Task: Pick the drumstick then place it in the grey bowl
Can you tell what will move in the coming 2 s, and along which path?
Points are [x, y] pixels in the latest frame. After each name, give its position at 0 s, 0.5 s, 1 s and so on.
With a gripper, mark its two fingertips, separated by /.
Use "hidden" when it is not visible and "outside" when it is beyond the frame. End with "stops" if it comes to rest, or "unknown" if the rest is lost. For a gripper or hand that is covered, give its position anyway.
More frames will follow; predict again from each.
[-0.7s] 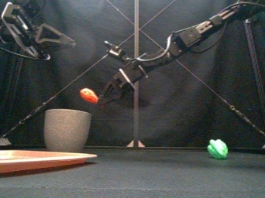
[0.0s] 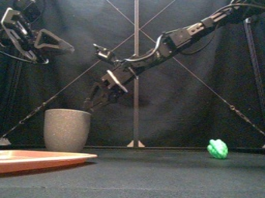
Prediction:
left gripper: [74, 49]/[72, 51] [73, 52]/[72, 54] [73, 55]/[72, 57] [73, 56]/[71, 59] [72, 57]/[70, 60]
right gripper: [84, 106]/[89, 111] [123, 81]/[124, 90] [158, 59]/[157, 70] [179, 47]/[175, 60] [180, 49]/[176, 61]

